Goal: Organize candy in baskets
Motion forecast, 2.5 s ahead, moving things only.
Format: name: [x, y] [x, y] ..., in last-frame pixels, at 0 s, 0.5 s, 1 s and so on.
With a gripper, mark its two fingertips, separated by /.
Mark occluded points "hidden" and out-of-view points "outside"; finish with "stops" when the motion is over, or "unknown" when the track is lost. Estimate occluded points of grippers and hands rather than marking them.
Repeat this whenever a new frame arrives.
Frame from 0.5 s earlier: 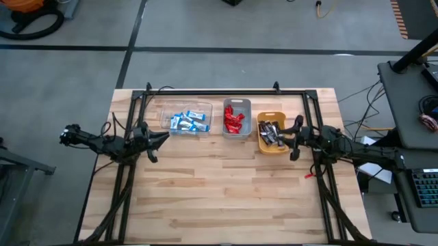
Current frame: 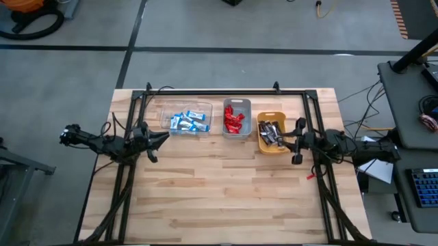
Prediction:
robot's right gripper: [276, 141]/[276, 136] [277, 148]/[277, 143] stops

